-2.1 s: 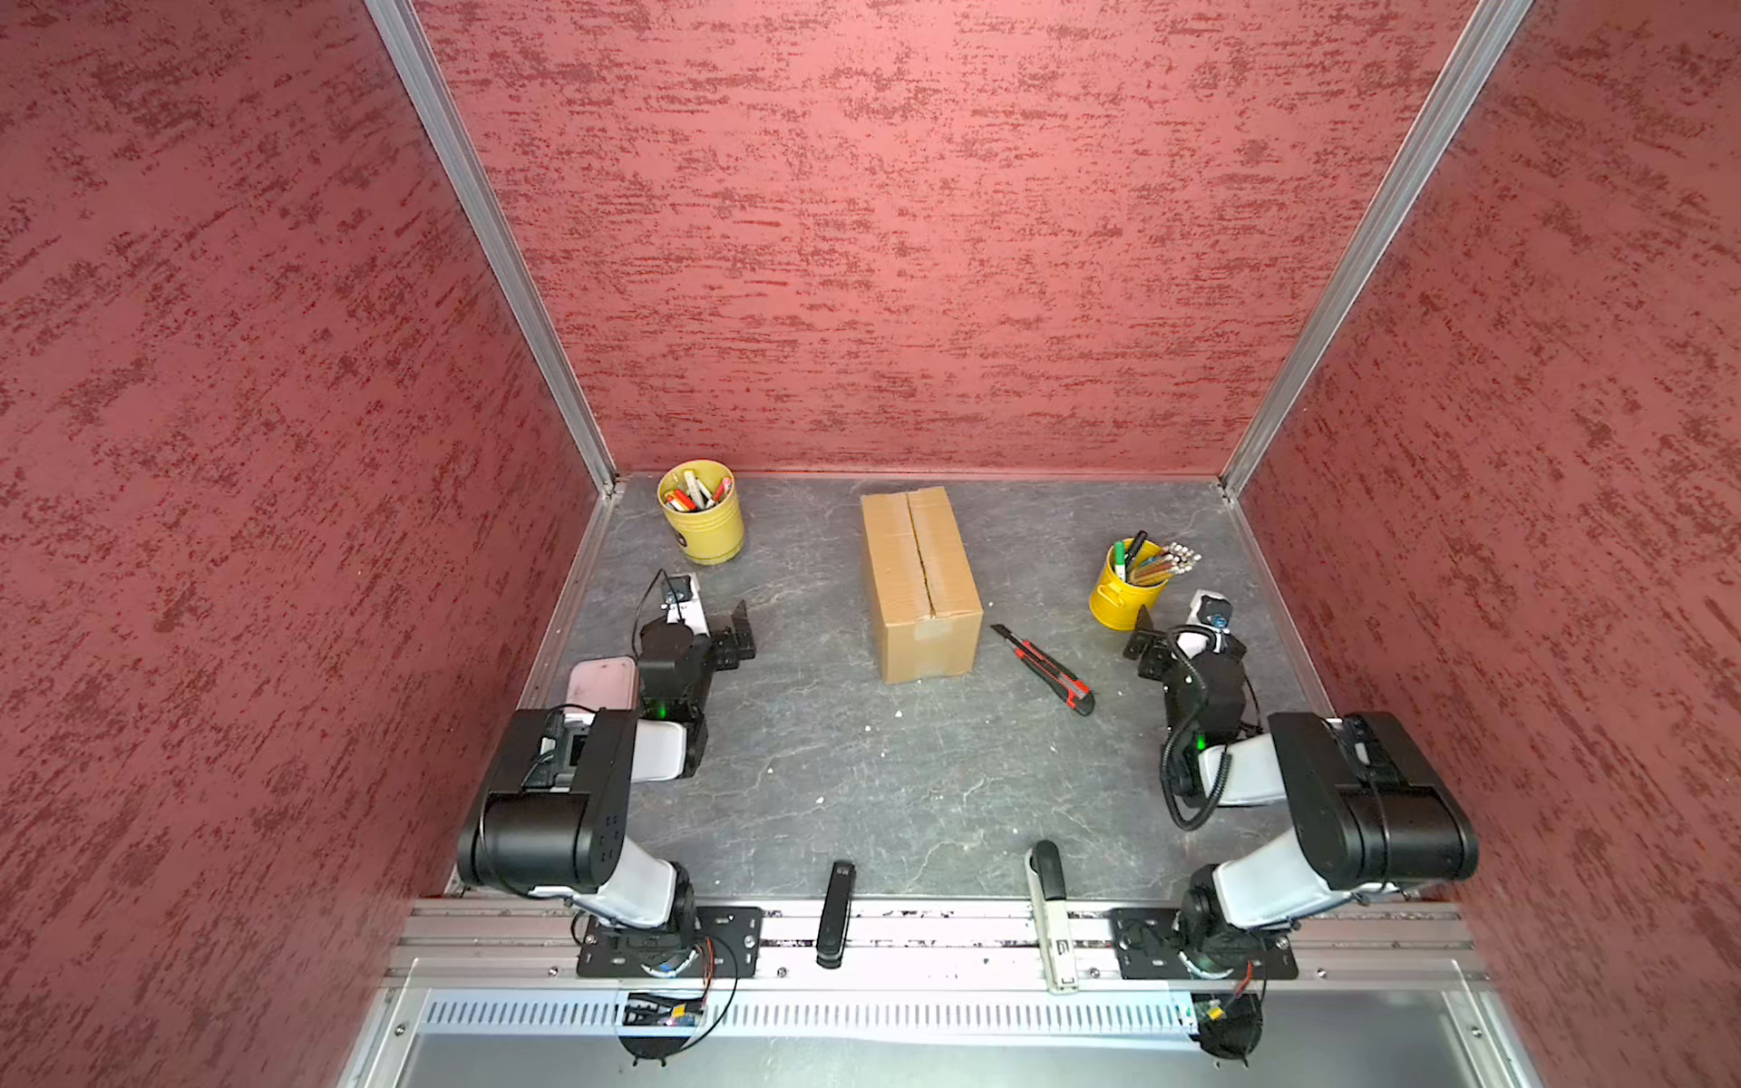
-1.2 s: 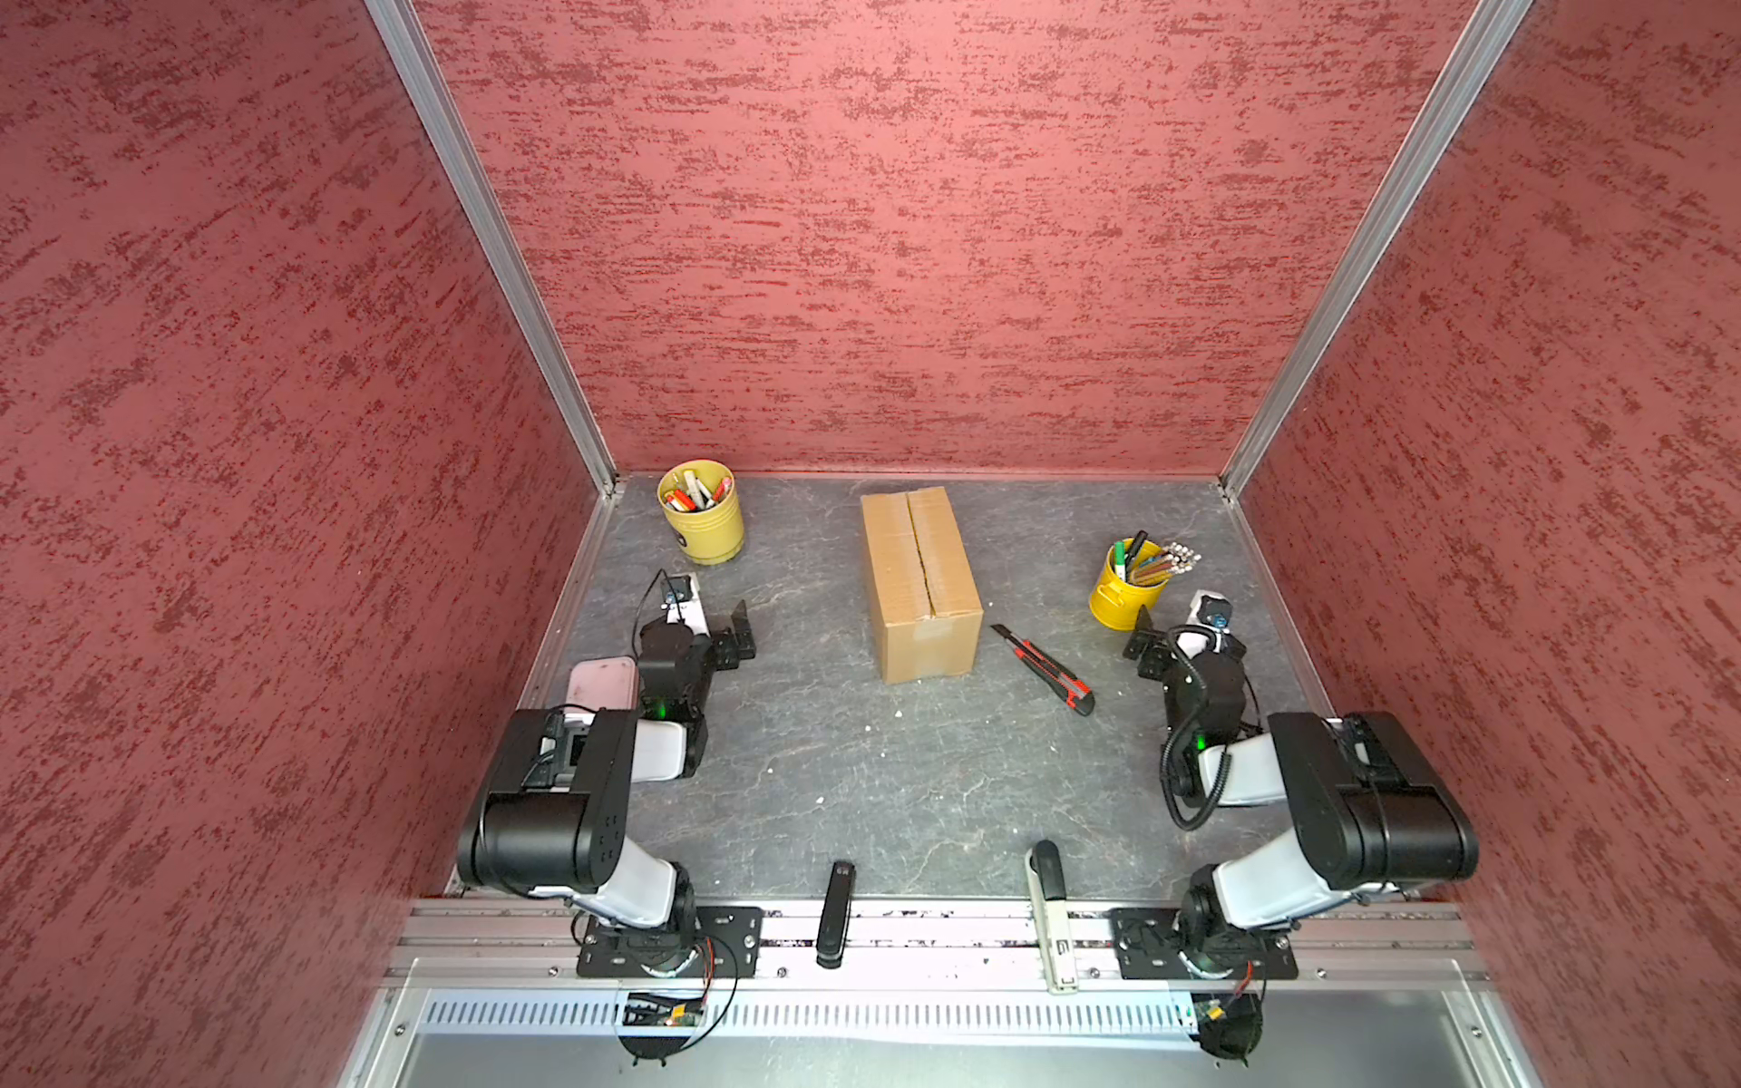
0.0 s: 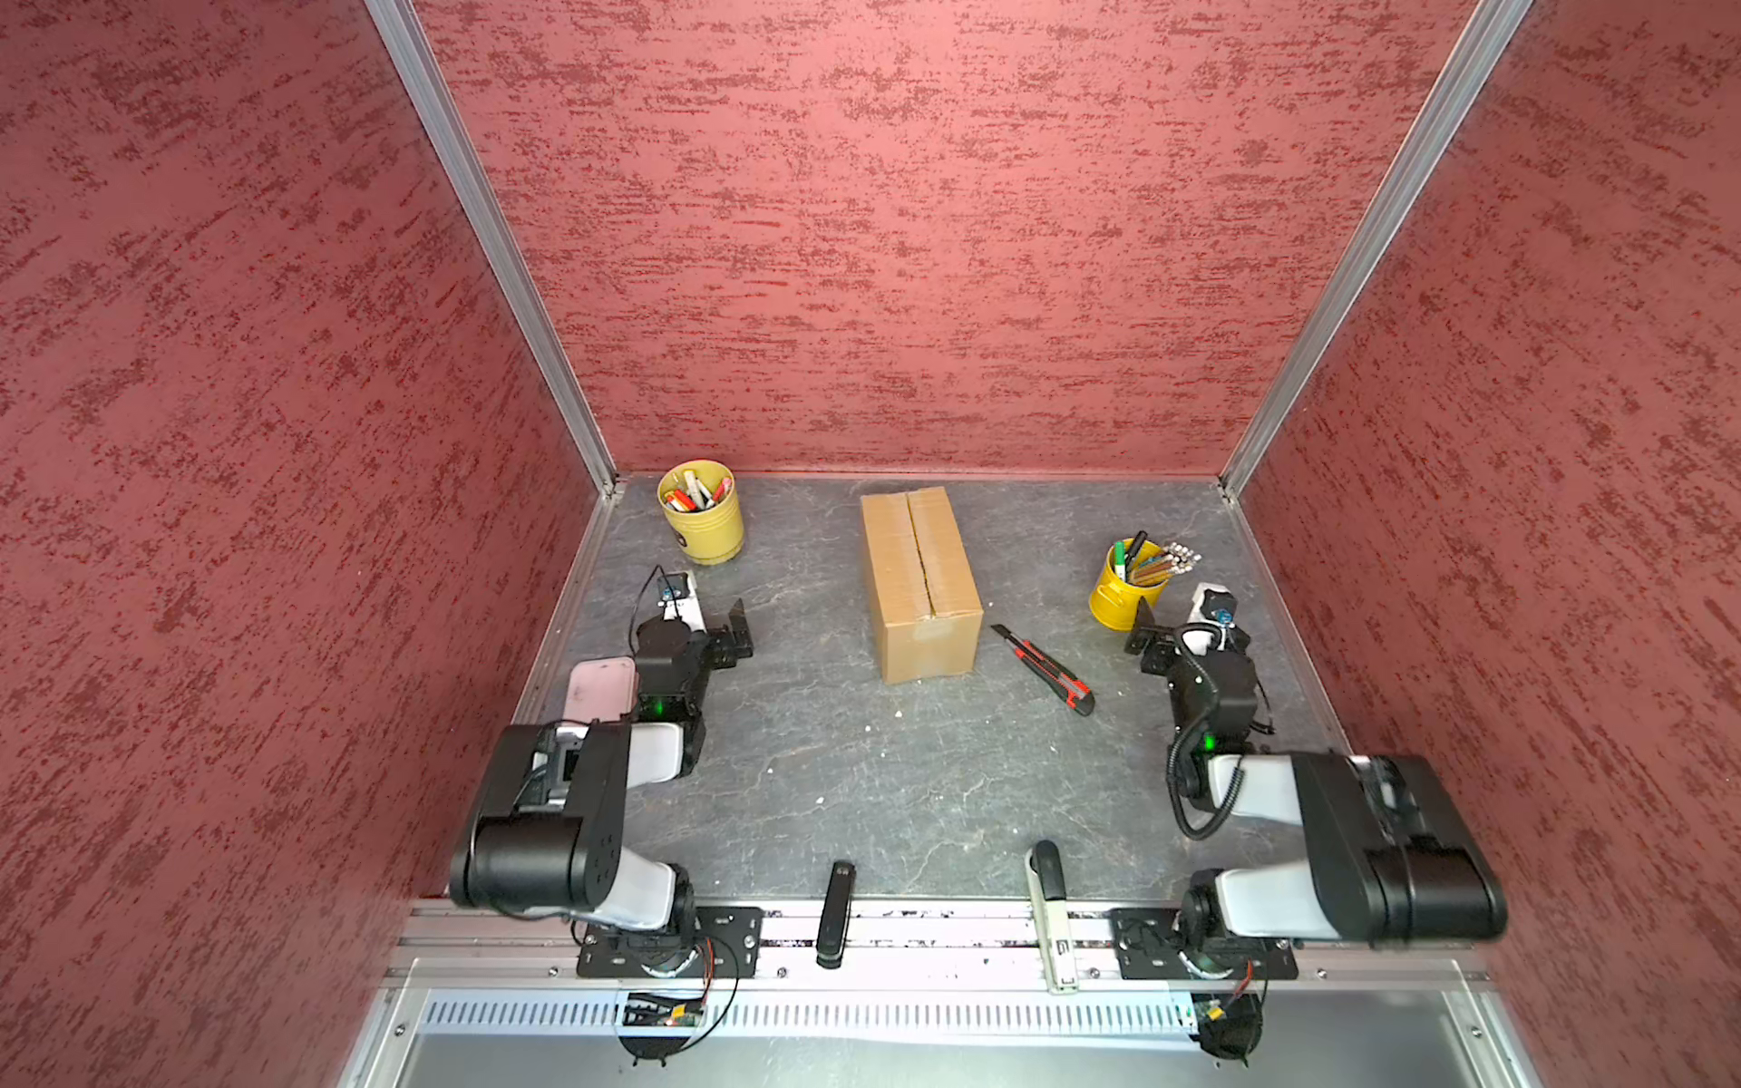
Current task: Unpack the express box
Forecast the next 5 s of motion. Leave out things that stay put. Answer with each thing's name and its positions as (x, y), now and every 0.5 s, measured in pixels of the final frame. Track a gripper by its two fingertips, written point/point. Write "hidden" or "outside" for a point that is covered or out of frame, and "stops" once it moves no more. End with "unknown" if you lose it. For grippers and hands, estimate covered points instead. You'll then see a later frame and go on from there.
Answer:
brown cardboard box: (919, 582) (919, 582) (919, 582) (919, 582) (919, 582) (919, 582) (916, 589) (911, 619) (902, 663) (898, 680) (898, 680)
robot's left gripper: (675, 609)/(738, 602) (645, 606)/(701, 577) (711, 590)/(768, 565) (759, 566)/(819, 546) (809, 551)/(842, 539) (837, 554)/(854, 548) (854, 589)/(871, 583) (841, 615)/(857, 610) (833, 679)/(850, 675) (819, 689)/(837, 684) (796, 687)/(821, 679)
robot's right gripper: (1143, 600)/(1210, 610) (1135, 572)/(1201, 584) (1048, 558)/(1113, 570) (1018, 505)/(1030, 506) (995, 505)/(995, 505) (987, 507)/(987, 507) (961, 517)/(961, 517) (948, 564)/(948, 564) (936, 601)/(936, 601) (922, 612)/(934, 613) (950, 599)/(979, 601)

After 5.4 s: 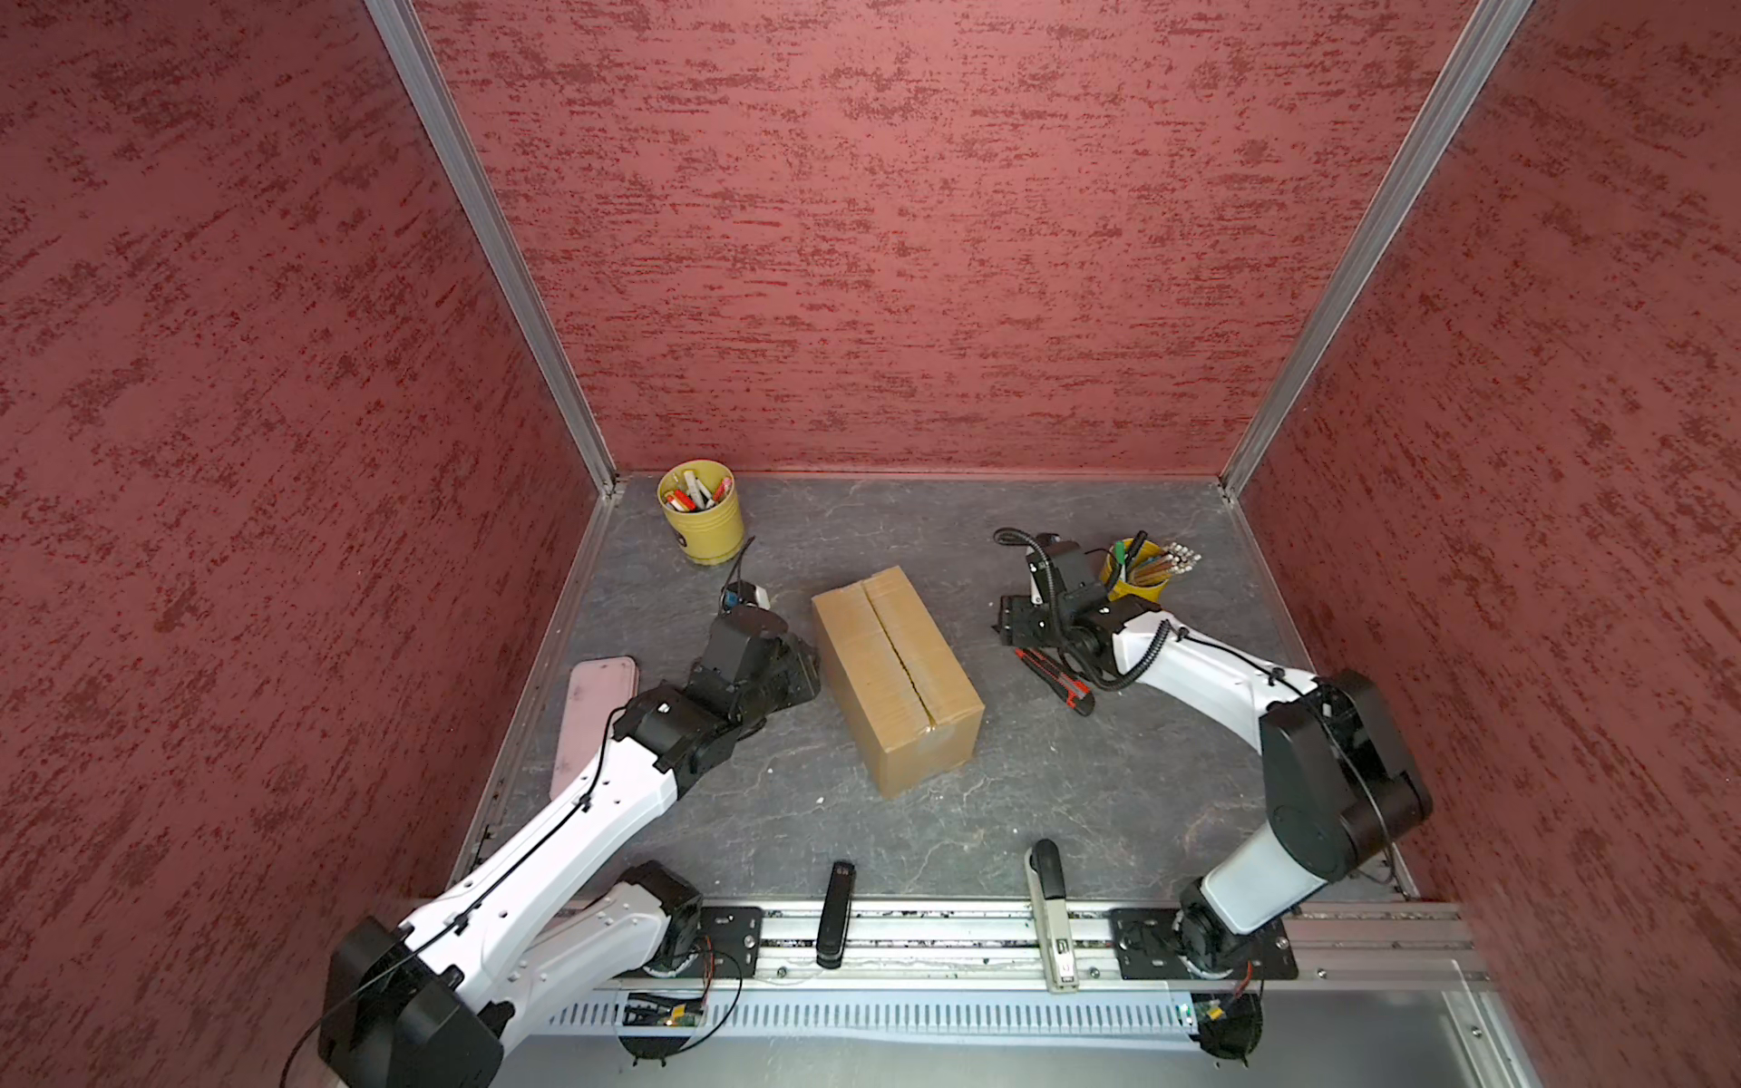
red and black utility knife: (1045, 669) (1045, 669) (1045, 669) (1046, 668) (1047, 666) (1042, 664) (1034, 626) (1028, 593) (1024, 579) stops
robot's left gripper: (786, 665)/(817, 655) (802, 653)/(836, 644) (806, 649)/(840, 639) (810, 637)/(844, 628) (811, 610)/(847, 600) (831, 601)/(867, 591) (869, 580)/(902, 568) (930, 562)/(968, 550) (979, 561)/(1012, 551) (1001, 560)/(1028, 553) (1020, 557)/(1038, 553)
robot's right gripper: (1000, 617)/(1044, 617) (1020, 648)/(1067, 645) (1030, 669)/(1077, 666) (1033, 679)/(1074, 677) (1041, 679)/(1062, 679) (1034, 676)/(1056, 676) (1028, 639)/(1049, 638) (1022, 599)/(1044, 598) (1018, 591)/(1040, 590) stops

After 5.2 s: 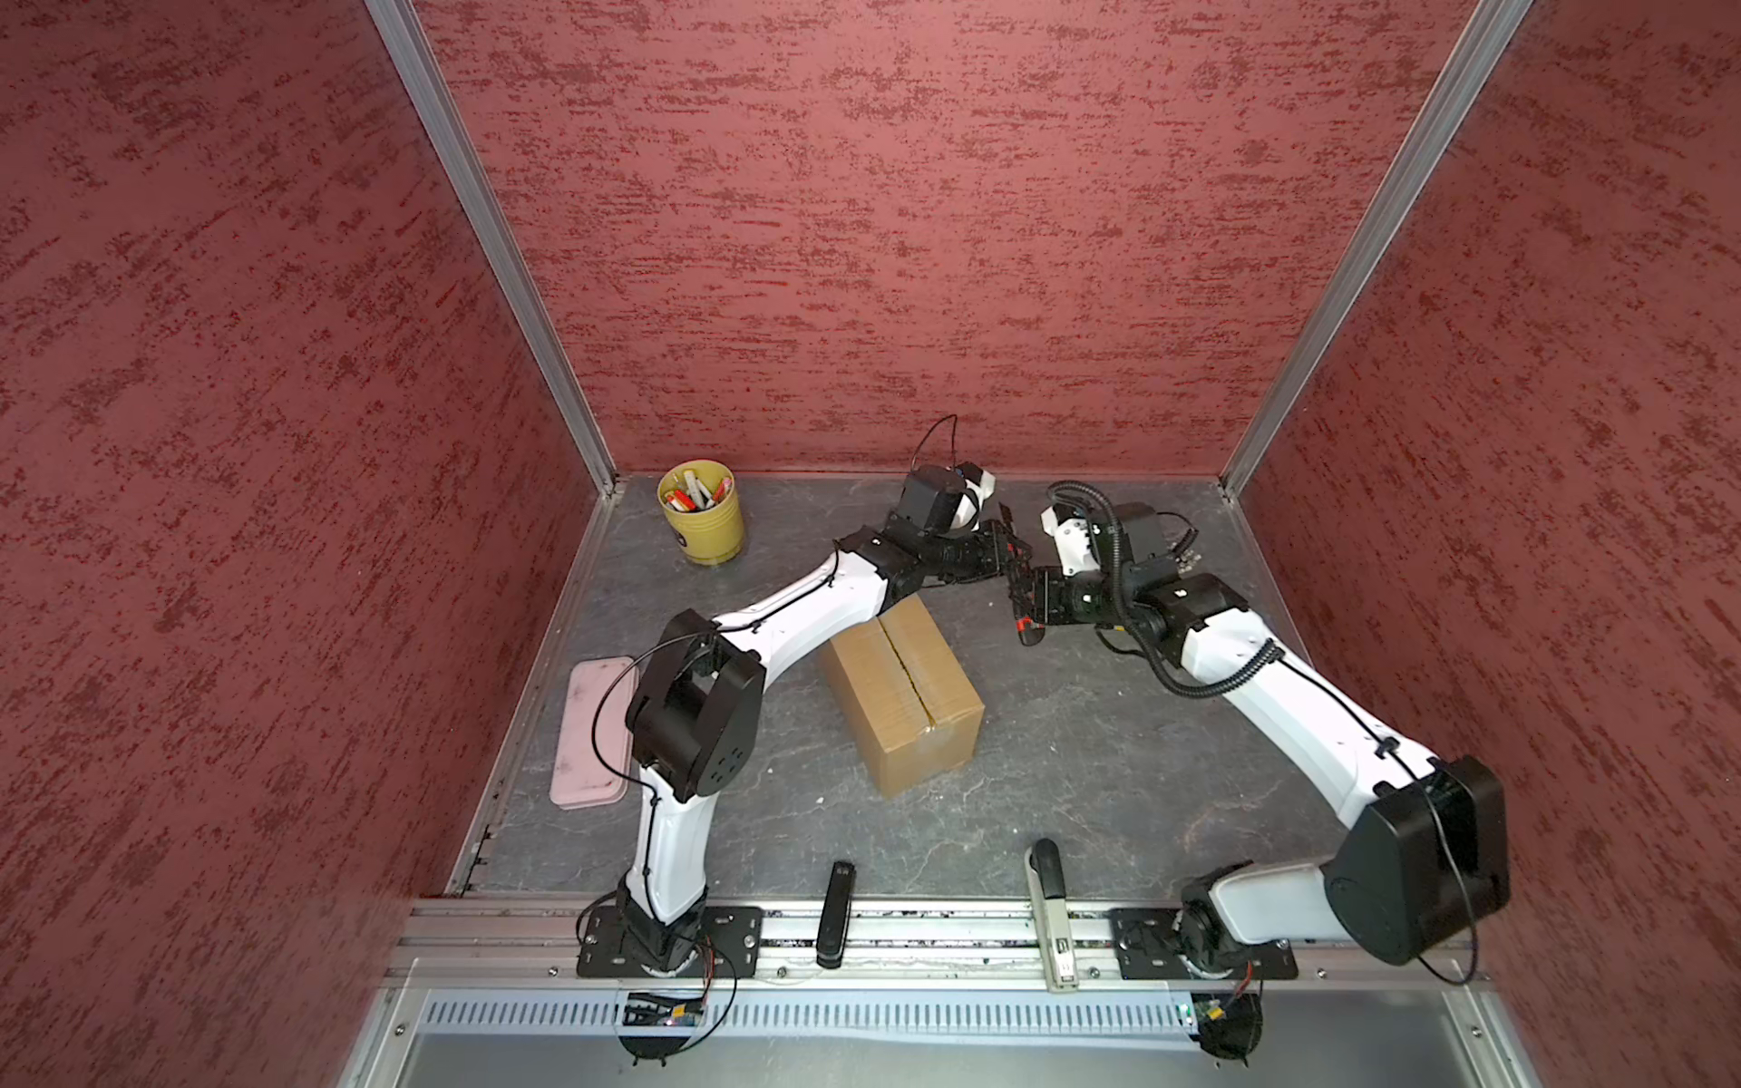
red and black utility knife: (1017, 577) (1013, 580) (1005, 576) (985, 544) (966, 513) (959, 502) stops
robot's left gripper: (1022, 555)/(1033, 552) (1026, 551)/(1033, 550) (1009, 556)/(1016, 554) (961, 514)/(967, 511) (952, 485)/(956, 481) stops
robot's right gripper: (1010, 593)/(1030, 592) (1007, 591)/(1027, 591) (996, 595)/(1016, 596) (991, 576)/(1014, 579) (973, 543)/(989, 550) (959, 529)/(972, 536) (958, 526)/(969, 533) (960, 514)/(969, 520) stops

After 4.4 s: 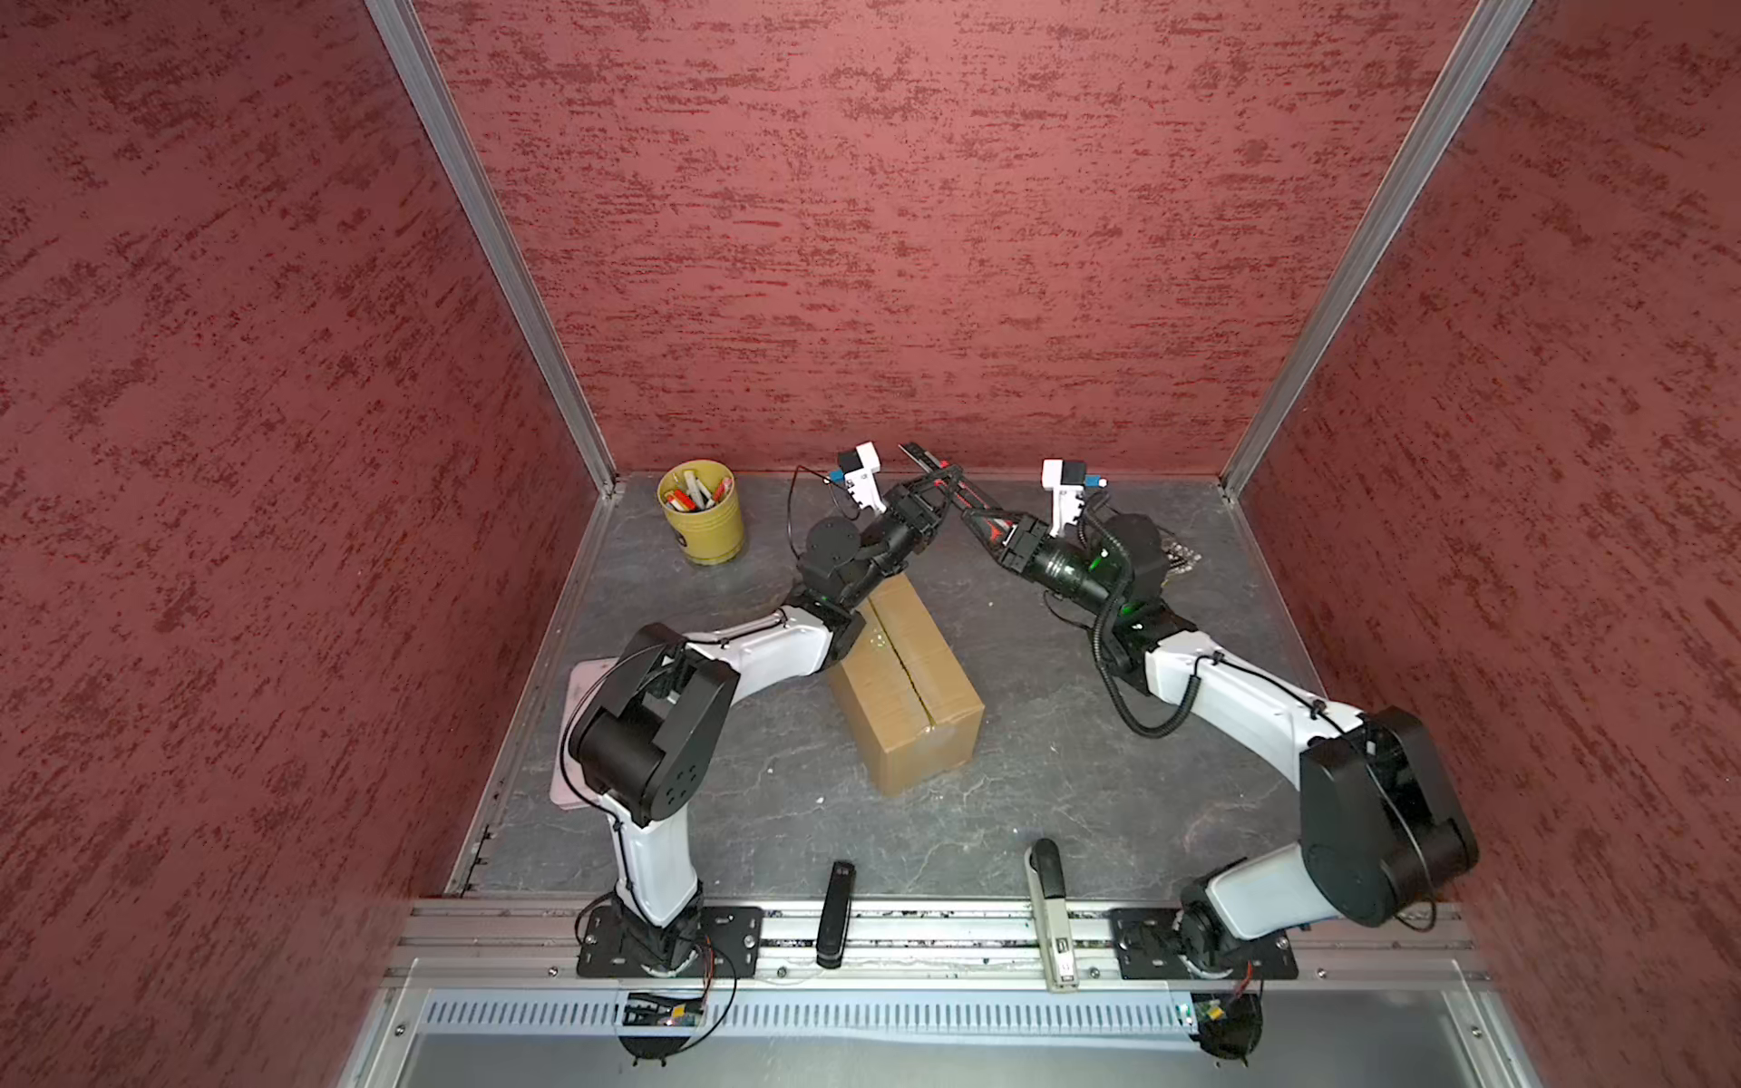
red and black utility knife: (958, 495) (958, 495) (959, 497) (968, 504) (981, 504) (979, 506) (975, 510) (957, 533) (934, 556) (922, 574) (911, 586)
robot's left gripper: (961, 475)/(962, 471) (960, 475)/(961, 471) (960, 478)/(961, 474) (964, 498)/(968, 490) (970, 525)/(980, 516) (919, 547)/(941, 533) (839, 605)/(880, 581) (791, 646)/(844, 620) (801, 644)/(852, 616) stops
robot's right gripper: (964, 511)/(969, 515) (964, 510)/(967, 513) (965, 513)/(968, 516) (971, 524)/(975, 526) (978, 521)/(982, 523) (983, 510)/(990, 512) (977, 521)/(986, 520) (949, 547)/(960, 544) (937, 568)/(947, 565) (922, 588)/(933, 585) (911, 597)/(921, 593)

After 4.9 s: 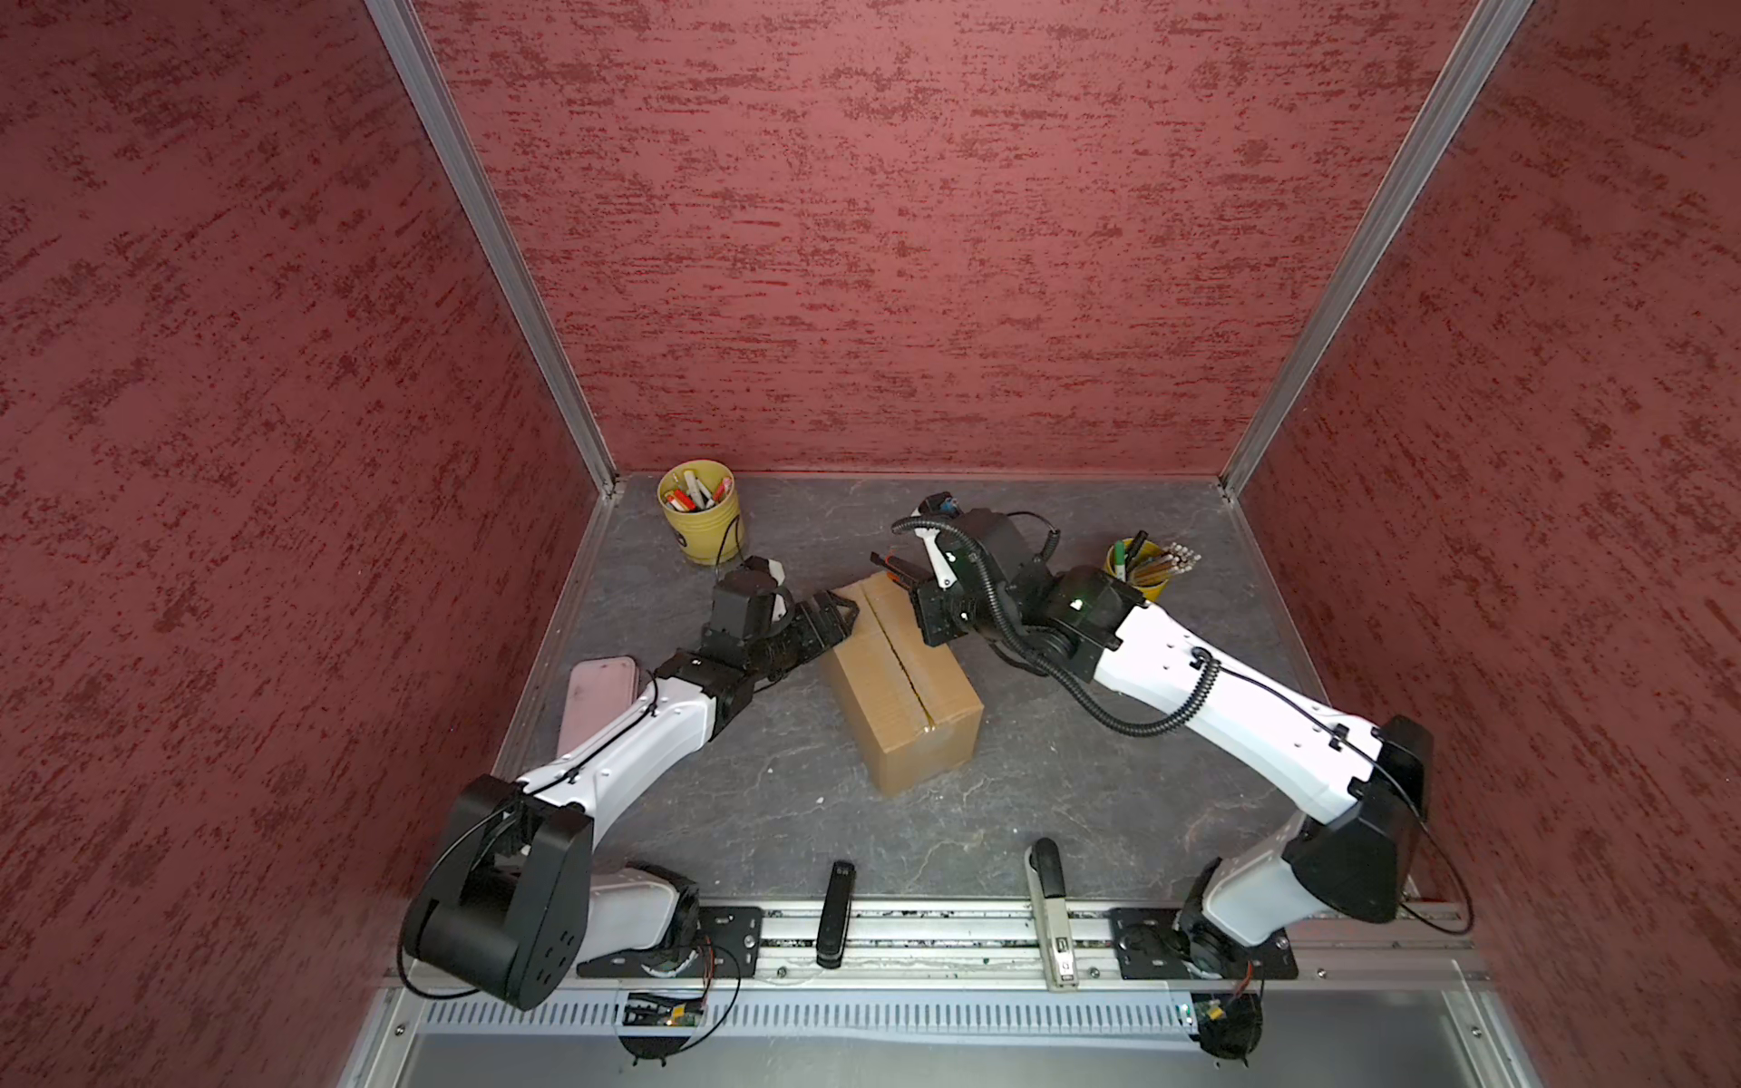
red and black utility knife: (911, 585) (908, 592) (905, 598) (903, 601) (901, 601) (900, 605) (898, 608) stops
robot's right gripper: (912, 596)/(923, 592) (903, 601)/(913, 597) (899, 612)/(910, 607) (899, 617)/(909, 612) (902, 613)/(912, 609) (899, 618)/(909, 613) (901, 621)/(911, 615) (900, 624)/(910, 619) stops

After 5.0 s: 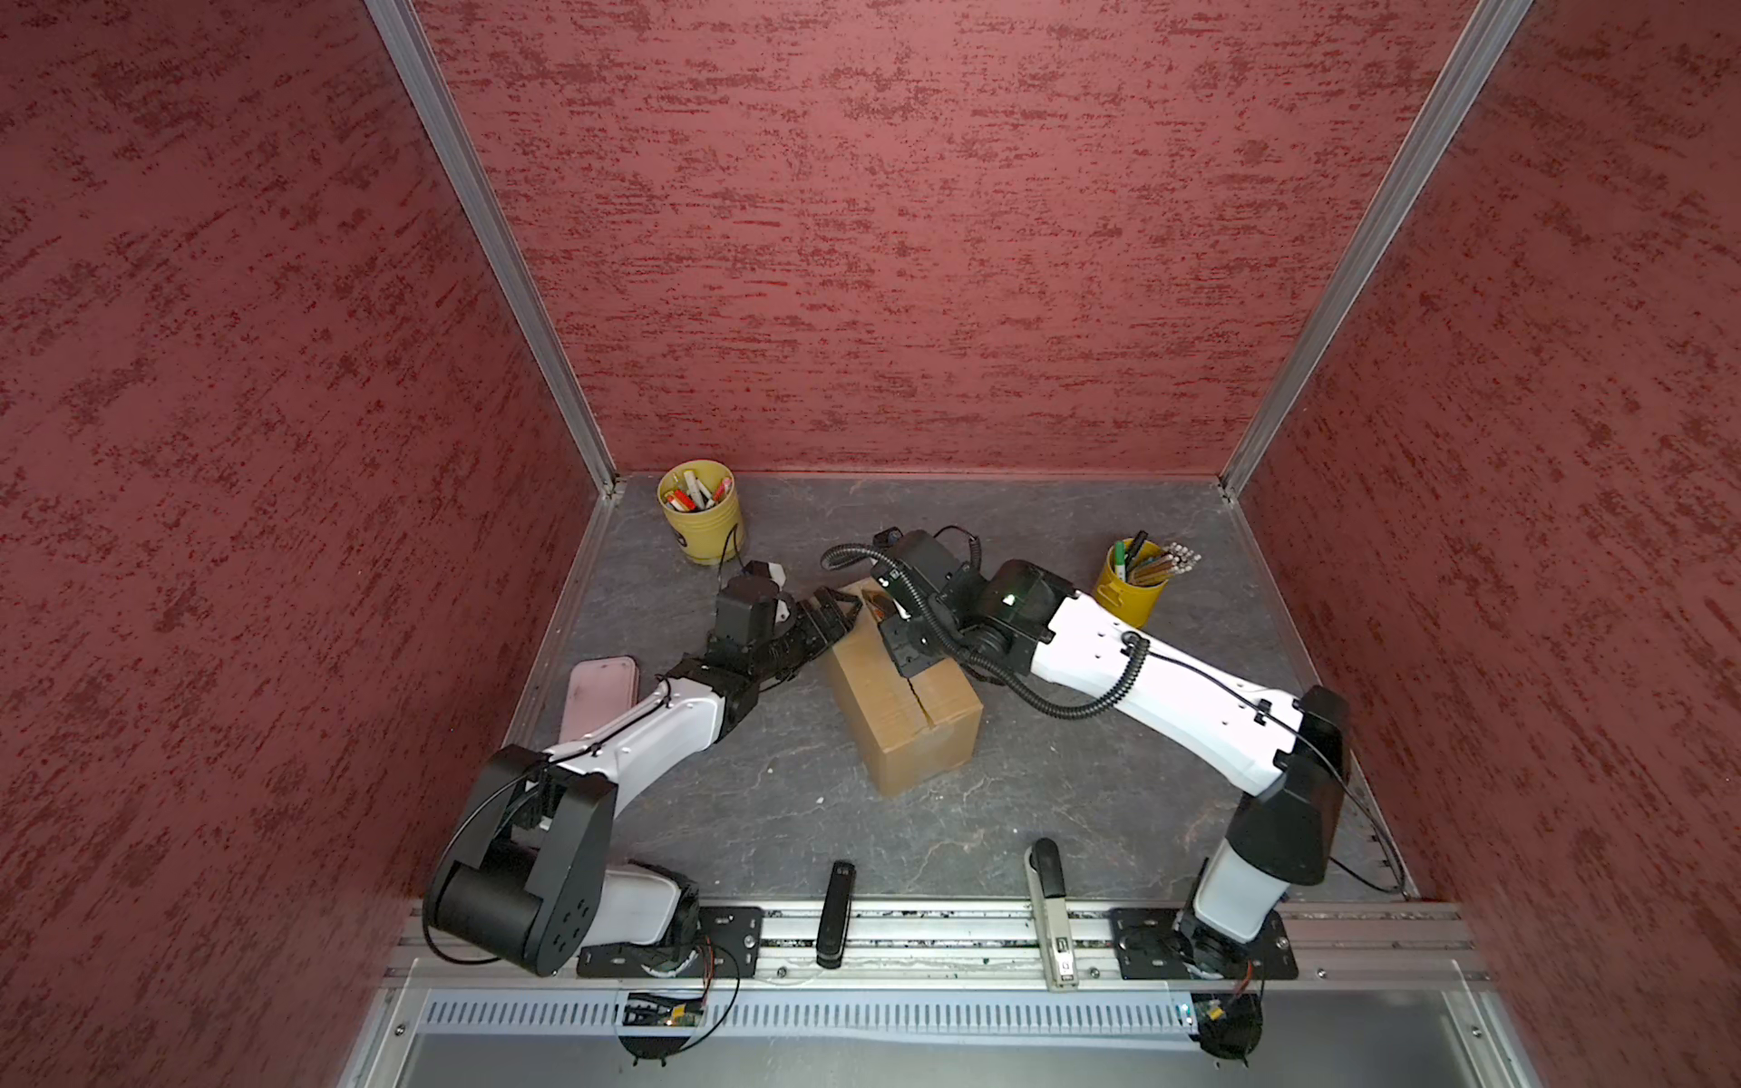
red and black utility knife: (892, 620) (895, 628) (900, 636) (906, 646) (909, 653) hidden hidden hidden hidden hidden hidden
robot's left gripper: (817, 637)/(857, 603) (816, 637)/(856, 603) (816, 635)/(856, 601) (816, 635)/(856, 600) (815, 635)/(855, 599) (814, 633)/(854, 598) (813, 633)/(854, 597) (809, 635)/(851, 598) (810, 652)/(853, 616) (841, 709)/(889, 679) (847, 697)/(893, 665)
robot's right gripper: (898, 635)/(909, 630) (902, 645)/(912, 640) (908, 652)/(919, 647) (915, 663)/(926, 658) (915, 673)/(926, 668) (922, 695)/(933, 689) (930, 712)/(941, 707) stops

